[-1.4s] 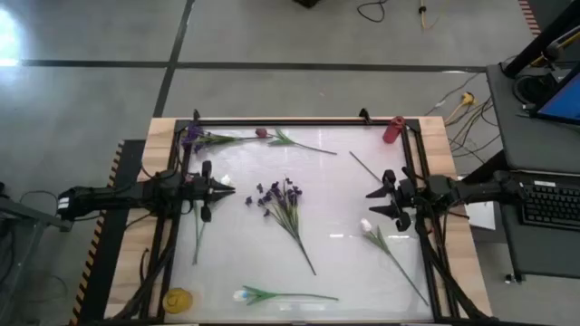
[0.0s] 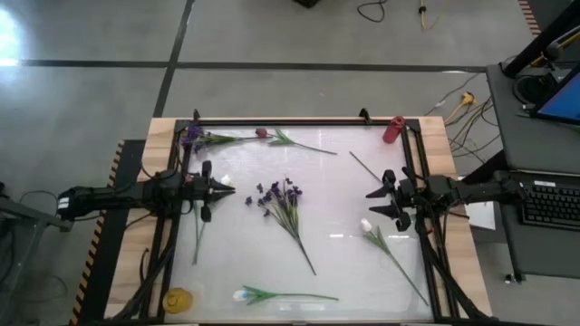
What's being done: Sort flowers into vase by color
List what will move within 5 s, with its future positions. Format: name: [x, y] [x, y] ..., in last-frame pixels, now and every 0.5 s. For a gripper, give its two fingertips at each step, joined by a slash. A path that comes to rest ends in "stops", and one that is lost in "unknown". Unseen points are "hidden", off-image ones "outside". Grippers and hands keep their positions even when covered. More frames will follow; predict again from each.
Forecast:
white tulip: [391, 255] [391, 255] [391, 255] [391, 255] [391, 255] [391, 255] [387, 220] [380, 161] [396, 115] [415, 90] [414, 89]
robot's left gripper: [235, 190]/[235, 192] [235, 190]/[235, 192] [235, 191]/[235, 192] [235, 191]/[235, 192] [235, 191]/[235, 192] [235, 189]/[235, 190] [234, 183]/[233, 183] [232, 180]/[232, 181] [231, 178]/[231, 179] [231, 171]/[231, 172] [234, 171]/[234, 172]
robot's right gripper: [366, 211]/[363, 201] [366, 211]/[363, 201] [360, 200]/[361, 191] [364, 209]/[369, 203] [365, 236]/[375, 228] [371, 239]/[377, 233] [369, 237]/[370, 236] [344, 169]/[344, 169] [405, 72]/[405, 72] [422, 68]/[422, 68] [422, 65]/[422, 65]

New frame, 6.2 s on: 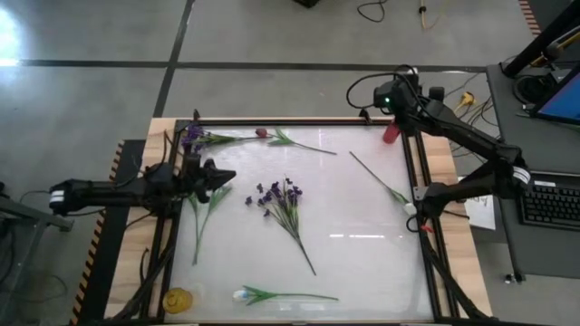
white tulip: [401, 99] [400, 103] [400, 110] [401, 115] stops
white tulip: [385, 186] [385, 186] [385, 186] [385, 186] [385, 186] [385, 186] [384, 185] [379, 181] [374, 177] [360, 170] [331, 158]
robot's left gripper: [237, 174]/[237, 174] [241, 168]/[241, 169] [246, 167]/[247, 168] [247, 169]/[247, 170] [247, 169]/[247, 170] [247, 171]/[247, 172] [253, 178]/[253, 180] [257, 183]/[257, 185] [258, 183]/[258, 184] [258, 177]/[259, 178] [271, 184]/[276, 188]
robot's right gripper: [407, 83]/[407, 83] [398, 97]/[408, 97] [391, 110]/[408, 110] [393, 127]/[411, 127] [380, 151]/[394, 146] [382, 195]/[394, 188] [384, 195]/[393, 188] [388, 192]/[394, 186] [390, 188]/[390, 188] [368, 174]/[368, 174] [336, 152]/[336, 152]

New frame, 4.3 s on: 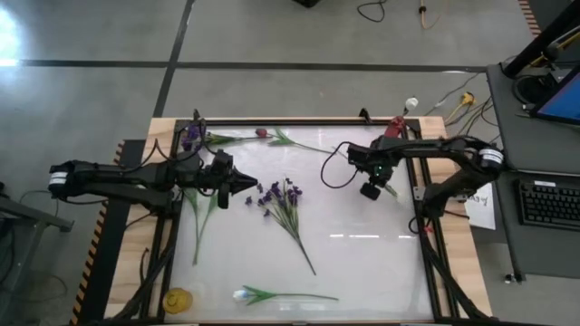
white tulip: [372, 175] [343, 163] [324, 155] [320, 153] [317, 151] [314, 150] [314, 150] [314, 142] [297, 168] [285, 188] [285, 188]
robot's left gripper: [258, 181]/[258, 182] [265, 178]/[266, 182] [285, 191]/[290, 194] [288, 189]/[294, 191] [289, 190]/[292, 191] [290, 189]/[291, 189] [291, 189]/[291, 189] [286, 167]/[286, 167] [270, 152]/[270, 152] [276, 170]/[276, 171] [302, 175]/[303, 184]
robot's right gripper: [378, 182]/[378, 182] [351, 162]/[351, 162] [320, 146]/[320, 146] [318, 147]/[317, 147] [315, 147]/[315, 147] [315, 147]/[315, 147] [313, 149]/[312, 149] [317, 143]/[320, 130] [343, 126]/[352, 114] [321, 172]/[330, 161] [324, 187]/[332, 175]

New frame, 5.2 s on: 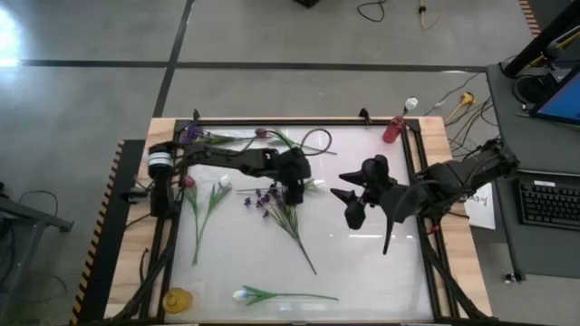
white tulip: [285, 187] [285, 187] [284, 183] [286, 149] [309, 146] [314, 149] [314, 147] [314, 148] [317, 144] [345, 120] [395, 100]
robot's left gripper: [305, 178]/[306, 187] [300, 181]/[301, 189] [299, 180]/[299, 181] [301, 143]/[301, 143] [320, 139]/[320, 139] [324, 145]/[324, 145] [324, 143]/[324, 143] [324, 145]/[324, 145] [309, 142]/[307, 149] [287, 152]/[286, 162] [279, 157]/[278, 167]
robot's right gripper: [331, 190]/[339, 177] [337, 193]/[345, 182] [338, 194]/[345, 182] [329, 210]/[337, 200] [307, 184]/[312, 175] [303, 161]/[310, 149] [308, 153]/[313, 145] [309, 151]/[309, 151] [309, 152]/[309, 152] [342, 120]/[342, 120] [392, 98]/[393, 98]

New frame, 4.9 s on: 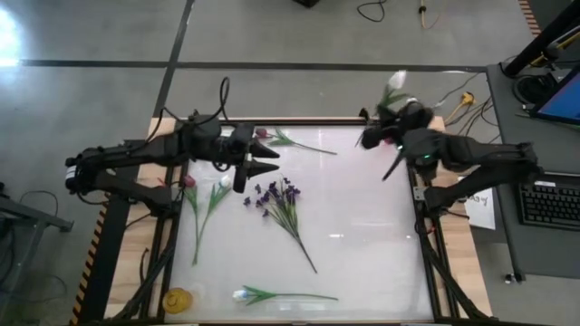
white tulip: [382, 105] [424, 75] [436, 54] [445, 61] [439, 77] [432, 85] [430, 87] [429, 89] [429, 91] [423, 95] [413, 100]
robot's left gripper: [279, 157]/[278, 167] [285, 156]/[284, 165] [287, 158]/[286, 167] [288, 152]/[289, 162] stops
robot's right gripper: [379, 105]/[379, 105] [411, 77]/[411, 77] [431, 50]/[431, 50] [441, 72]/[441, 72] [436, 79]/[437, 79] [432, 85]/[432, 85] [430, 88]/[431, 88] [424, 84]/[433, 88] [423, 80]/[433, 84] [424, 84]/[434, 87] [425, 85]/[428, 86]

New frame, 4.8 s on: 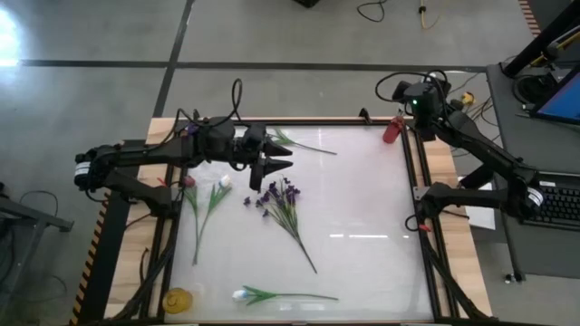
white tulip: [208, 216] [208, 216] [208, 216] [208, 216] [208, 216] [208, 216] [208, 216] [208, 216] [209, 213] [229, 196] [253, 169]
robot's left gripper: [292, 154]/[292, 164] [291, 154]/[292, 163] [291, 156]/[291, 165] [290, 157]/[290, 166] [290, 157]/[290, 166] [280, 166]/[280, 176] [221, 177]/[227, 183] [213, 192]/[220, 197] [214, 195]/[220, 199] [236, 182]/[236, 182] [259, 150]/[259, 150]
robot's right gripper: [424, 85]/[429, 86] [426, 85]/[429, 86] [427, 85]/[427, 85] [426, 82]/[426, 82] [421, 71]/[421, 71] [376, 85]/[376, 85] [346, 126]/[347, 125] [334, 144]/[341, 136] [335, 141]/[341, 132] [324, 156]/[328, 148] [290, 183]/[295, 172]

